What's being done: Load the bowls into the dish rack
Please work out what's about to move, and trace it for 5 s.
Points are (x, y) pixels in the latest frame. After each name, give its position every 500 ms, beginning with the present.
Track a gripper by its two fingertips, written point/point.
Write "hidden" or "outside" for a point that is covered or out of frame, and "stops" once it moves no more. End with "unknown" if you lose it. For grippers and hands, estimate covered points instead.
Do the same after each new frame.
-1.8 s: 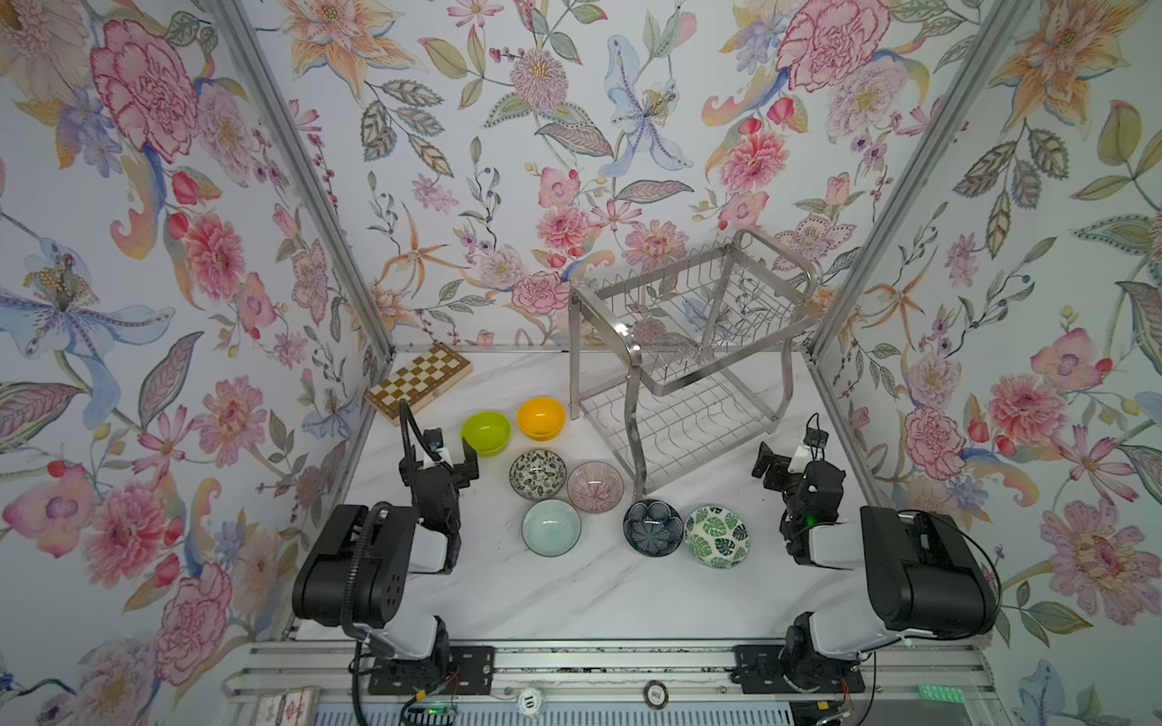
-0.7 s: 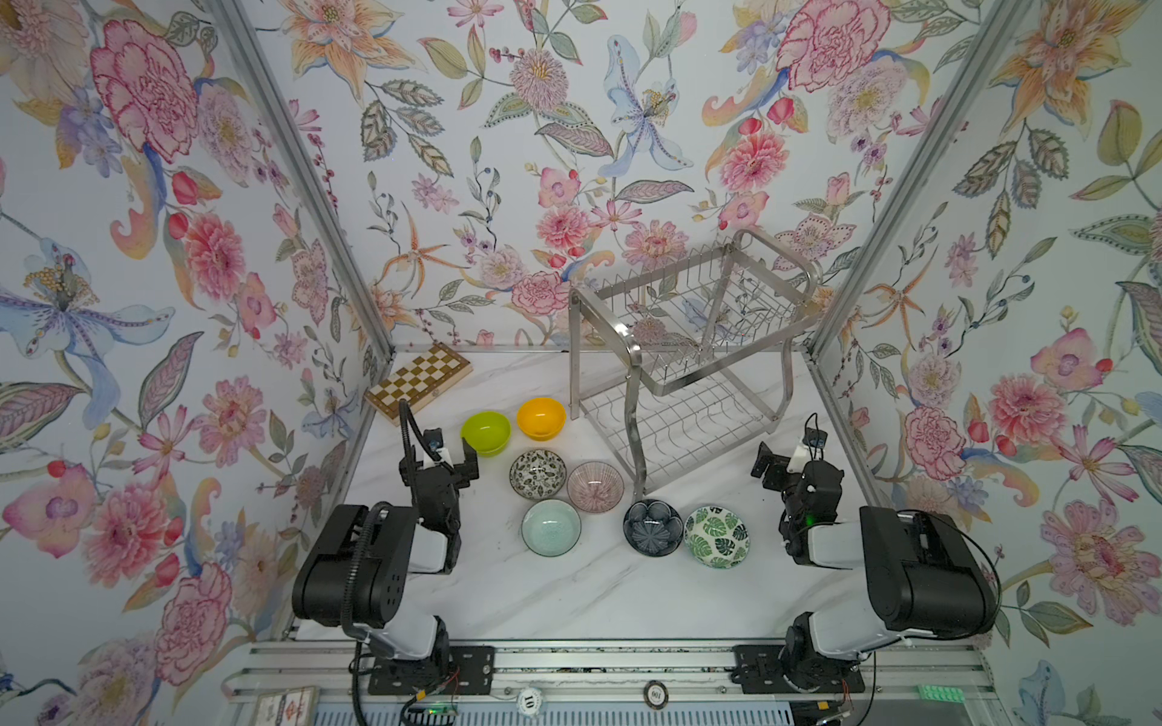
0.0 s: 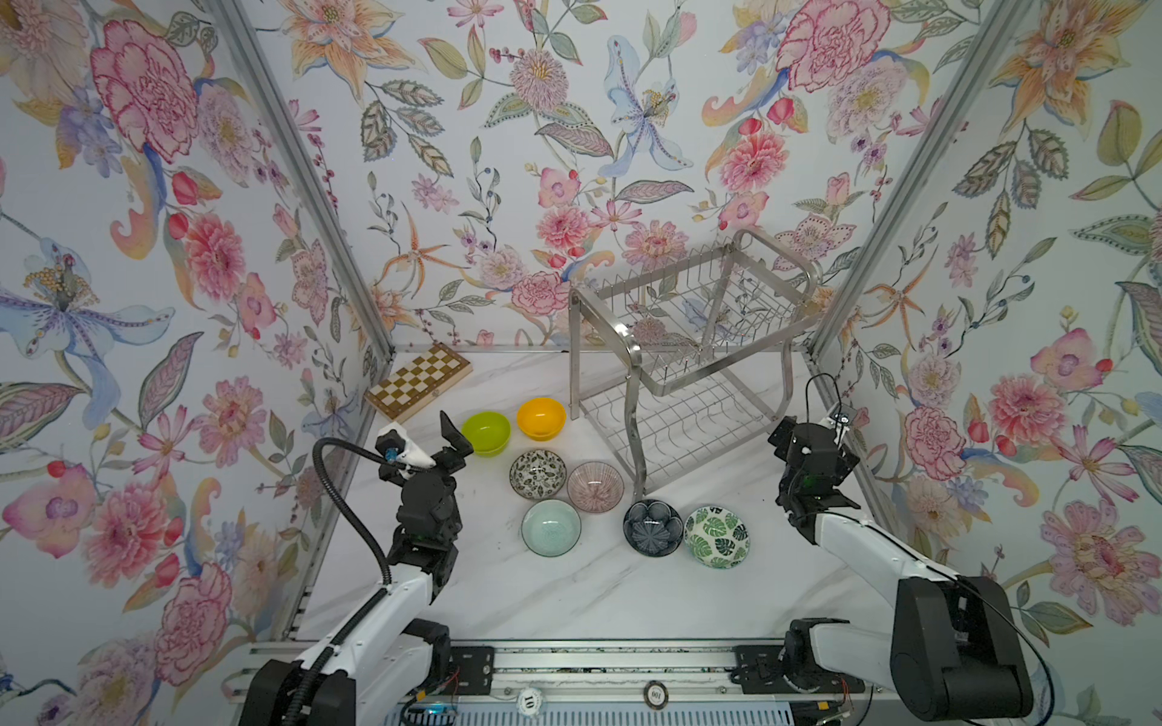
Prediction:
steel two-tier dish rack: (688, 354) (688, 354) (688, 354) (688, 354) (693, 356) (706, 356) (717, 348) stops
robot's left gripper: (399, 439)/(445, 414) (476, 460)/(514, 442) (516, 458)/(555, 445) (520, 459)/(559, 445) (520, 460)/(558, 445) (520, 461)/(558, 446) (520, 463)/(558, 448) (514, 462)/(554, 448) (514, 465)/(555, 451) (497, 451)/(543, 439) (489, 463)/(535, 457)
robot's right gripper: (794, 420)/(840, 445) (750, 446)/(778, 469) (730, 432)/(742, 456) (730, 429)/(732, 444) (733, 438)/(734, 447) (745, 451)/(744, 461) (732, 438)/(730, 447) (723, 433)/(722, 442) (725, 439)/(725, 450) (725, 419)/(738, 449) (695, 419)/(731, 440)

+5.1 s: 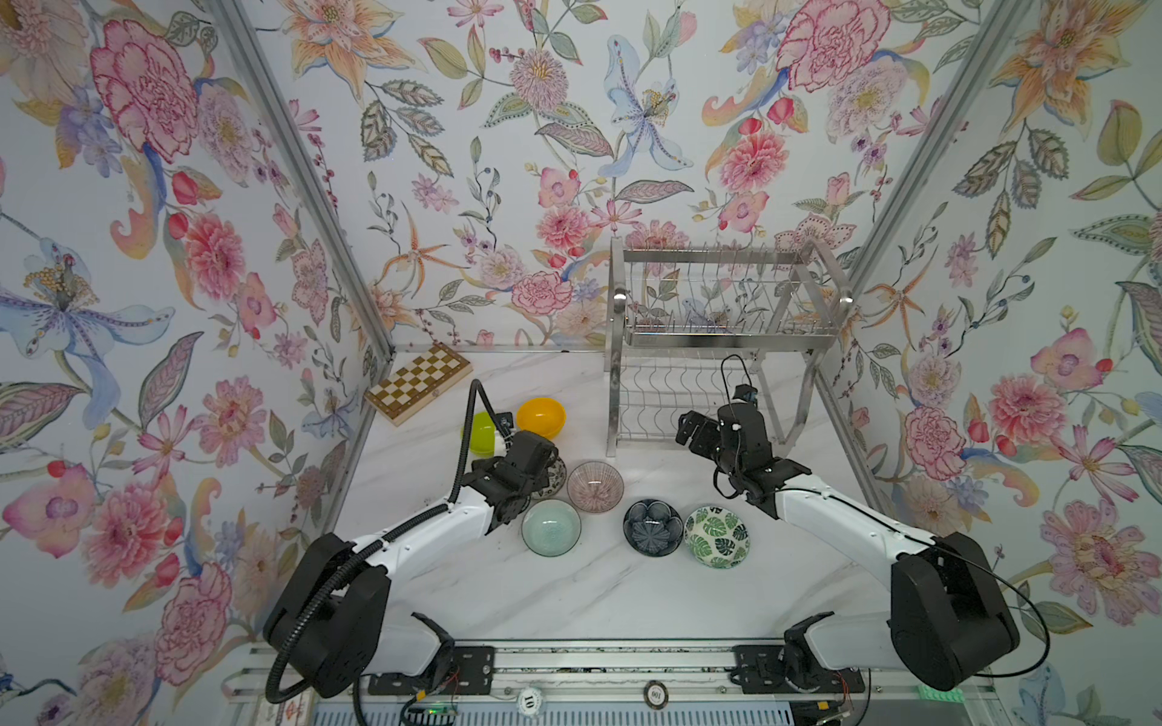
black-and-white patterned bowl with pink outside: (537, 474) (537, 474) (537, 474) (535, 470) (536, 450) (578, 443) (637, 435) (666, 425) stops
robot's left gripper: (488, 467)/(532, 461) (494, 482)/(515, 475) (507, 479)/(517, 476) (512, 476)/(515, 475) (505, 451)/(508, 450) (551, 434)/(555, 434) (616, 427)/(620, 428) (637, 414)/(640, 415) (643, 410)/(646, 412) stops
robot's right gripper: (681, 418)/(720, 434) (643, 434)/(686, 432) (642, 435)/(686, 433) (642, 430)/(687, 430) (646, 416)/(691, 423) (667, 396)/(706, 416) (703, 398)/(724, 433) (710, 396)/(709, 430) (700, 391)/(692, 419) (686, 384)/(679, 402) (676, 389)/(675, 393)

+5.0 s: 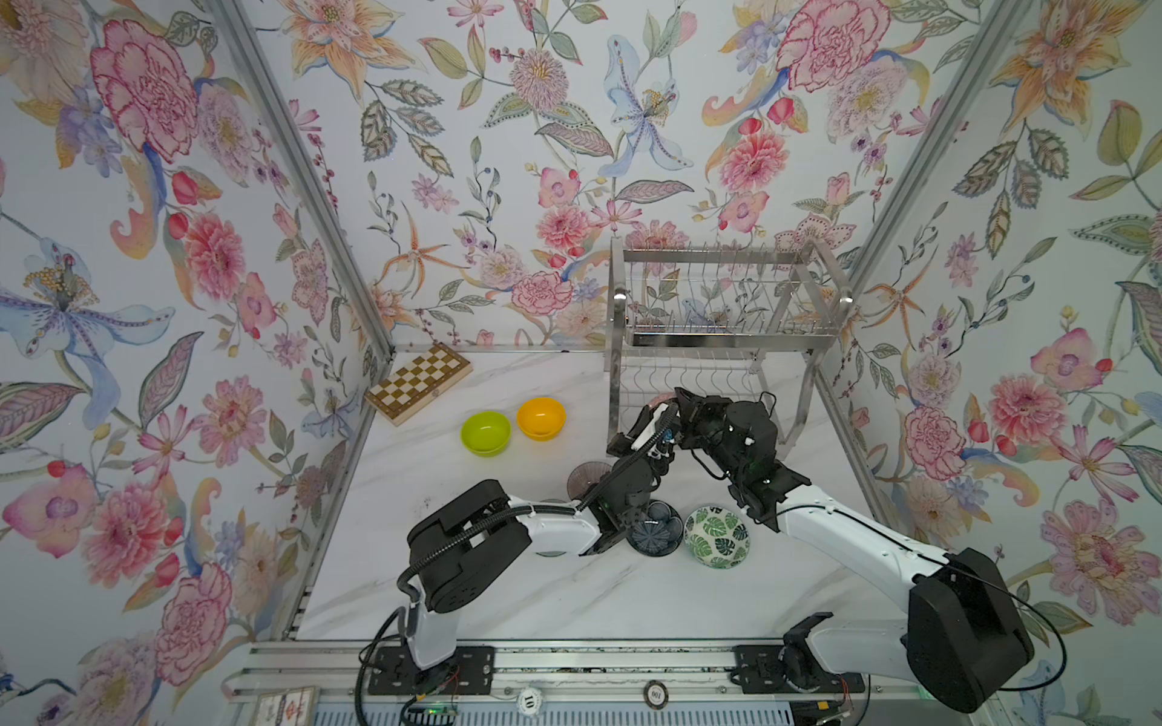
black-and-white patterned bowl with pink outside: (674, 423) (679, 419) (685, 416) (707, 421) (689, 405) (666, 395) (651, 379) (640, 367) stops
robot's left gripper: (648, 408)/(651, 410) (640, 411)/(654, 416) (610, 409)/(658, 426) (542, 401)/(591, 403) (527, 417)/(570, 417) (546, 429)/(585, 437) (553, 424)/(590, 434) stops
robot's right gripper: (677, 388)/(675, 393) (677, 391)/(676, 393) (697, 393)/(697, 394) (712, 401)/(712, 403) (676, 395)/(677, 396) (653, 389)/(653, 390) (644, 367)/(645, 367) (633, 356)/(633, 356) stops

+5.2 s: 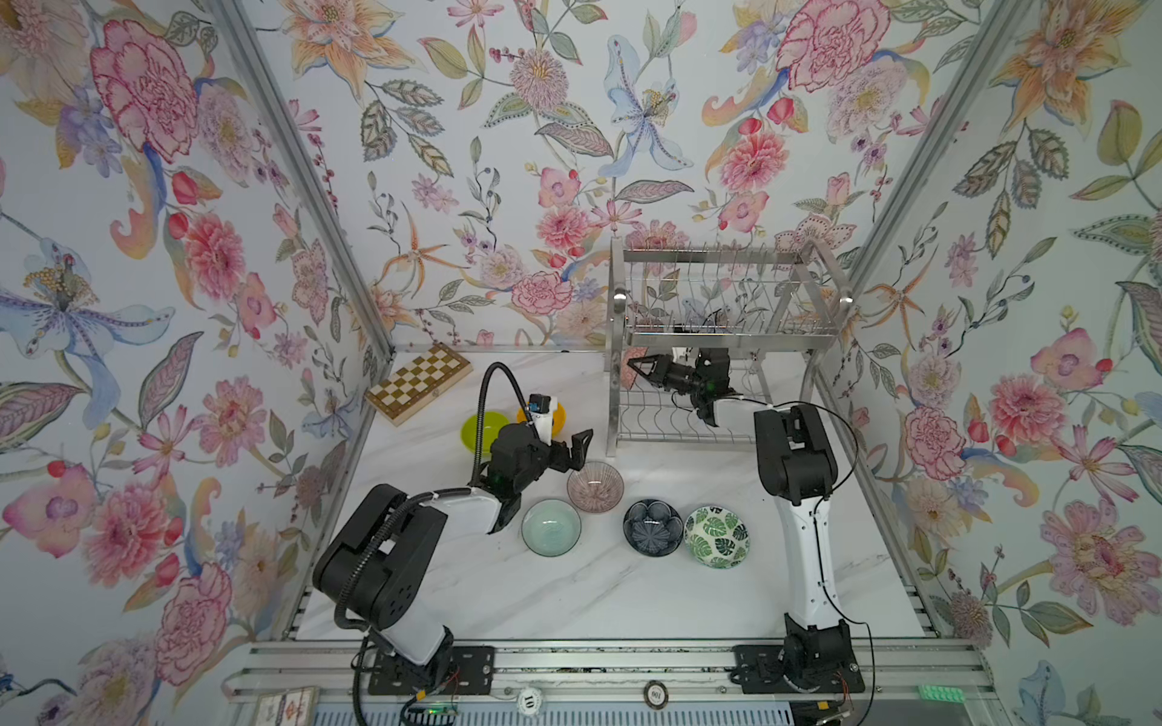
pale mint green bowl: (550, 528) (550, 528) (550, 528) (550, 528) (550, 528) (550, 528) (550, 528) (549, 527) (548, 513) (547, 483) (545, 453)
robot's left gripper: (554, 422)/(591, 433) (554, 422)/(591, 433) (554, 422)/(591, 433) (548, 426)/(586, 435) (508, 437)/(551, 432) (488, 456)/(532, 445) (486, 498)/(528, 486) (513, 522)/(539, 517) (525, 520)/(530, 519) (512, 503)/(517, 503) (496, 462)/(501, 462)
robot's right gripper: (630, 362)/(630, 363) (630, 361)/(632, 363) (640, 358)/(643, 363) (654, 379)/(659, 386) (667, 397)/(676, 405) (655, 412)/(680, 417) (644, 441)/(679, 437) (641, 446)/(682, 439) (650, 441)/(693, 438) (652, 439)/(695, 438) (662, 416)/(701, 428)

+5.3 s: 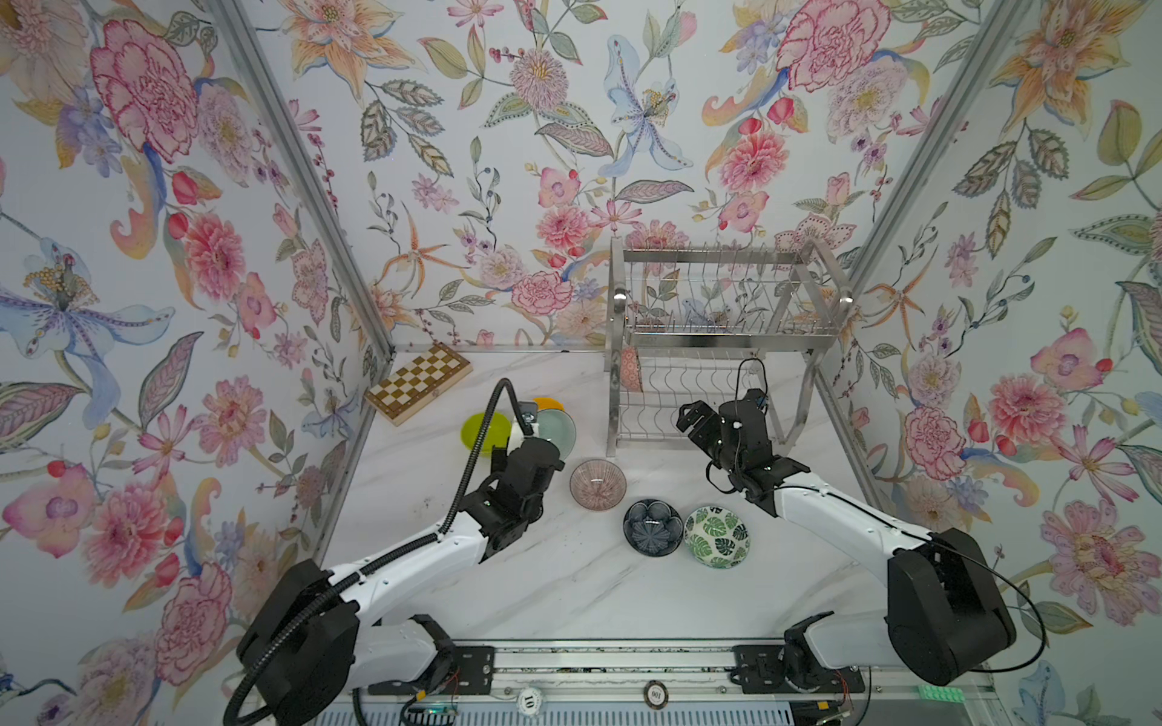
pale mint green bowl: (545, 436) (602, 432) (650, 429) (658, 430) (659, 430) (659, 428) (655, 425) (660, 426) (673, 424) (685, 411) (674, 389)
robot's left gripper: (521, 431)/(526, 431) (599, 422)/(604, 423) (625, 416)/(629, 418) (630, 415)/(635, 417) (632, 415)/(636, 417) (633, 413)/(637, 415) (629, 413)/(634, 414) (620, 410)/(646, 420) (588, 409)/(633, 426) (552, 396)/(599, 406) (567, 407)/(607, 417)
robot's right gripper: (682, 408)/(712, 435) (701, 392)/(705, 431) (694, 398)/(683, 434) (694, 397)/(679, 426) (684, 399)/(670, 423) (673, 398)/(666, 408) (666, 401)/(663, 405) (668, 405)/(667, 407) (687, 403)/(686, 404) (694, 401)/(694, 403) (674, 377)/(674, 378)

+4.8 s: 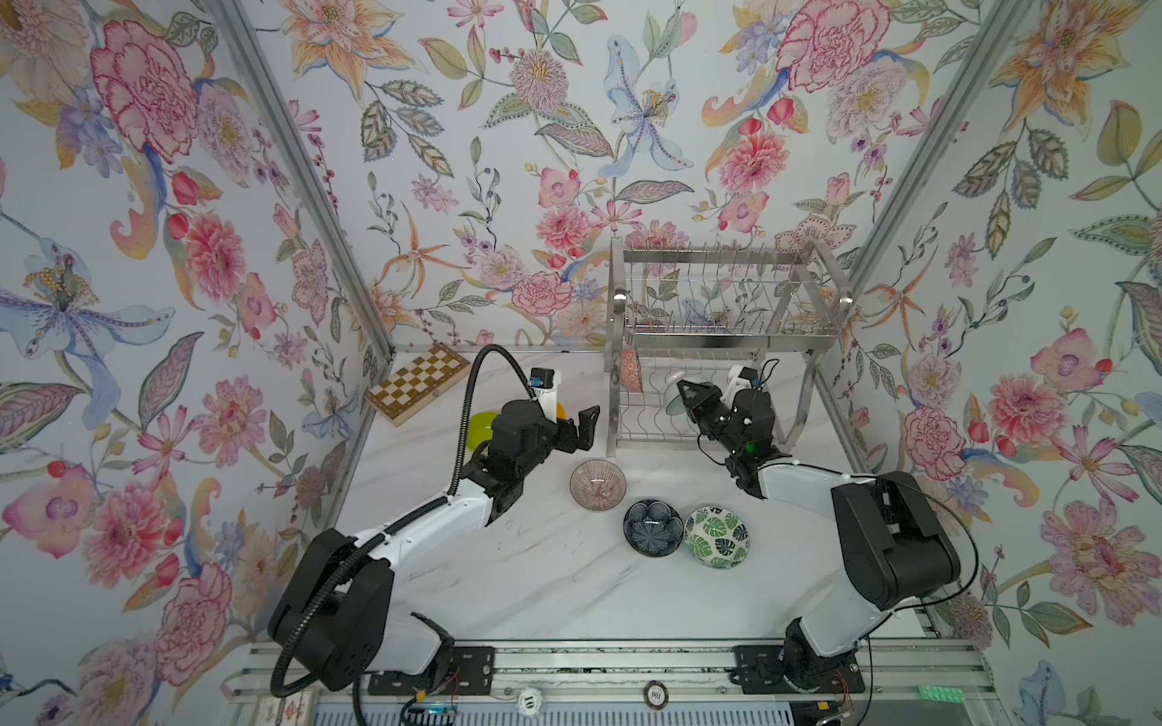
pale mint green bowl: (681, 396) (663, 379) (665, 366) (660, 365) (654, 365) stops
robot's left gripper: (557, 401)/(599, 410) (577, 410)/(617, 420) (606, 409)/(651, 426) (621, 400)/(663, 420) (616, 409)/(653, 432) (614, 413)/(650, 437) stops
robot's right gripper: (680, 382)/(681, 383) (662, 373)/(663, 374) (669, 361)/(670, 361) (663, 360)/(664, 361) (658, 358)/(658, 358) (651, 361)/(651, 361) (648, 364)/(648, 364) (646, 365)/(646, 365) (643, 366)/(644, 367) (644, 368)/(646, 369) (657, 362)/(661, 366)

